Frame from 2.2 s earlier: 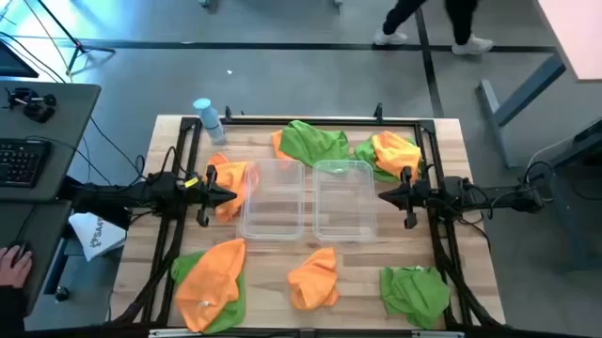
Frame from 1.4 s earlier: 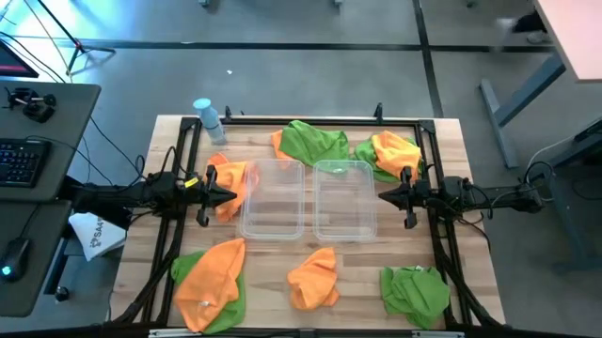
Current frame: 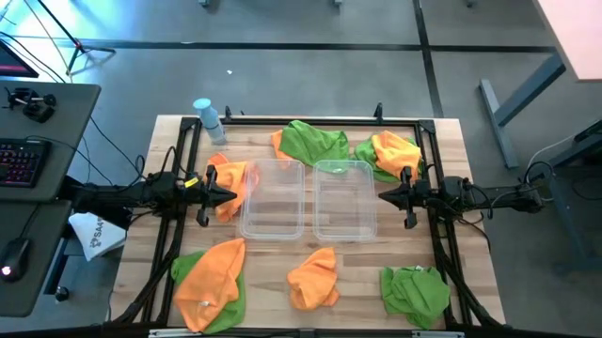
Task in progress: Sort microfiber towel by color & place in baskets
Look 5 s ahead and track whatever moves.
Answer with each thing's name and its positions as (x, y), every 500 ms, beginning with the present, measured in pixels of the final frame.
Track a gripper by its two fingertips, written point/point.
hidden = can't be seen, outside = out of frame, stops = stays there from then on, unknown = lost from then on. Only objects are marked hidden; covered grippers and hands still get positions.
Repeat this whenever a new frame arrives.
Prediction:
robot's right gripper: (379, 196)/(379, 196) (379, 196)/(379, 196) (379, 196)/(379, 196) (379, 191)/(379, 191) (397, 151)/(397, 151) (422, 123)/(422, 123) (413, 144)/(413, 144) (407, 153)/(407, 153) (399, 157)/(405, 151) (391, 162)/(394, 154) (392, 163)/(393, 159)

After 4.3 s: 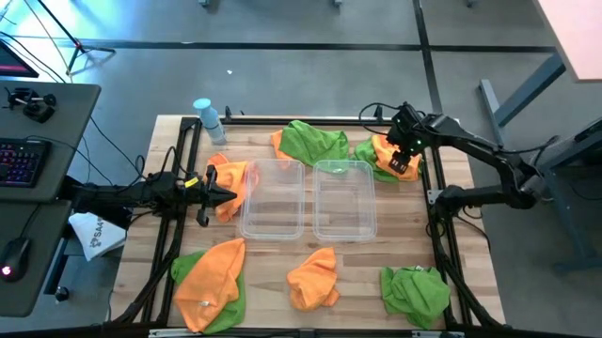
orange microfiber towel: (397, 156) (398, 155) (400, 155) (405, 150) (401, 154) (397, 158) (368, 170) (342, 190) (340, 206) (340, 213) (340, 212)
robot's right gripper: (394, 158)/(399, 150) (390, 164)/(394, 157) (400, 160)/(400, 159) (422, 137)/(422, 137) (427, 118)/(427, 118) (417, 128)/(417, 128) (374, 149)/(374, 149) (365, 168)/(365, 168) (350, 193)/(350, 193) (340, 201)/(340, 201) (339, 203)/(339, 203)

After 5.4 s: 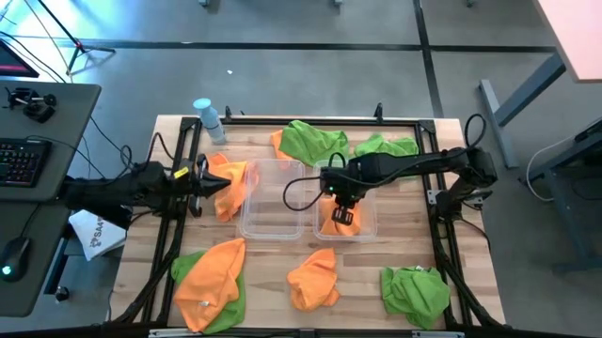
robot's left gripper: (231, 183)/(231, 183) (246, 182)/(246, 182) (259, 177)/(259, 177) (265, 175)/(265, 177) (241, 152)/(246, 156) (211, 151)/(216, 154) (213, 165)/(216, 170) (221, 180)/(225, 182) (220, 179)/(225, 181) (220, 183)/(224, 184) (217, 179)/(217, 179)
robot's right gripper: (339, 203)/(339, 203) (340, 203)/(341, 200) (354, 197)/(355, 188) (380, 169)/(380, 166) (387, 159)/(388, 158) (390, 147)/(391, 146) (386, 162)/(387, 161) (381, 158)/(382, 158) stops

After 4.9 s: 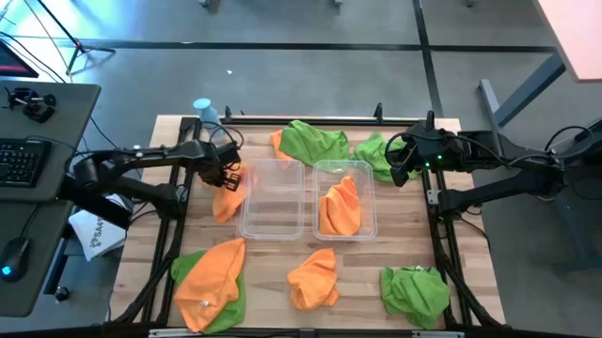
orange microfiber towel: (229, 188) (238, 168) (247, 148) (309, 149) (338, 181) (348, 199) stops
robot's left gripper: (219, 182)/(219, 182) (216, 156)/(216, 156) (240, 142)/(240, 142) (301, 144)/(301, 144) (344, 179)/(344, 179) (345, 195)/(345, 195) (344, 201)/(344, 201) (344, 197)/(345, 204) (330, 186)/(330, 193) (289, 170)/(291, 177) (256, 167)/(258, 174)
robot's right gripper: (385, 156)/(385, 155) (389, 156)/(390, 155) (397, 161)/(397, 161) (401, 158)/(401, 158) (401, 160)/(401, 160) (402, 162)/(402, 162) (406, 161)/(406, 161) (407, 162)/(407, 162) (407, 160)/(407, 160) (395, 155)/(395, 155) (342, 132)/(342, 132)

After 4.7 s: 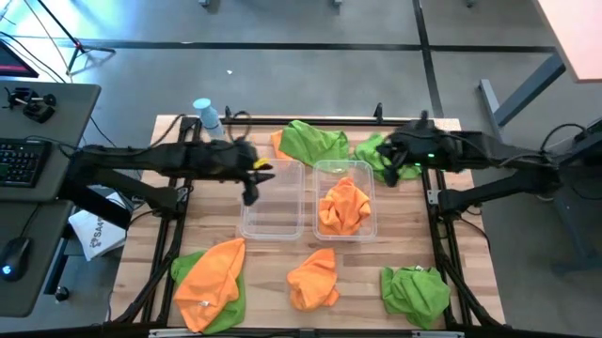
green microfiber towel: (315, 146) (315, 146) (315, 146) (315, 146) (315, 146) (316, 146) (317, 138) (304, 123) (274, 151) (273, 171) (273, 190)
robot's left gripper: (272, 168)/(274, 175) (252, 168)/(254, 175) (250, 170)/(251, 176) (249, 165)/(251, 172) (249, 165)/(251, 172) (249, 165)/(251, 172) (249, 165)/(251, 172) (249, 165)/(251, 171) (240, 161)/(242, 168) (234, 158)/(235, 165) (234, 163)/(235, 169)
robot's right gripper: (374, 148)/(374, 148) (333, 120)/(333, 120) (327, 115)/(332, 111) (307, 125)/(314, 119) (301, 131)/(308, 126) (306, 137)/(309, 135) (311, 124)/(311, 124) (309, 101)/(309, 101) (284, 138)/(284, 137) (279, 171)/(279, 171) (276, 187)/(276, 187)

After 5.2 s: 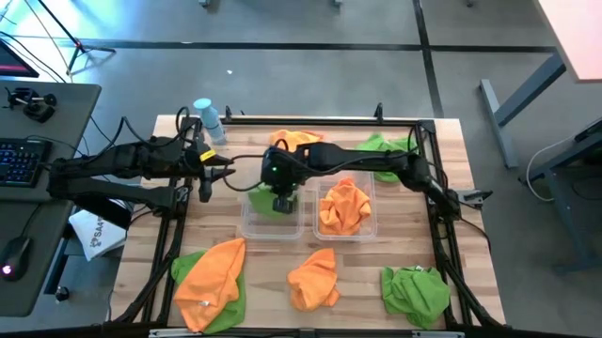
orange microfiber towel with tag: (210, 284) (210, 284) (210, 284) (210, 284) (210, 284) (210, 284) (210, 284) (210, 285) (209, 286) (208, 286) (215, 250)
robot's left gripper: (234, 163)/(235, 170) (233, 170)/(234, 177) (239, 187)/(239, 192) (255, 219)/(255, 220) (253, 234)/(253, 234) (249, 251)/(249, 251) (228, 265)/(228, 266) (224, 268)/(228, 273) (222, 269)/(227, 275) (211, 272)/(211, 273) (207, 237)/(207, 237)
robot's right gripper: (272, 192)/(272, 192) (271, 198)/(272, 193) (291, 194)/(293, 188) (324, 189)/(324, 189) (351, 217)/(351, 217) (371, 247)/(371, 247) (377, 248)/(377, 248) stops

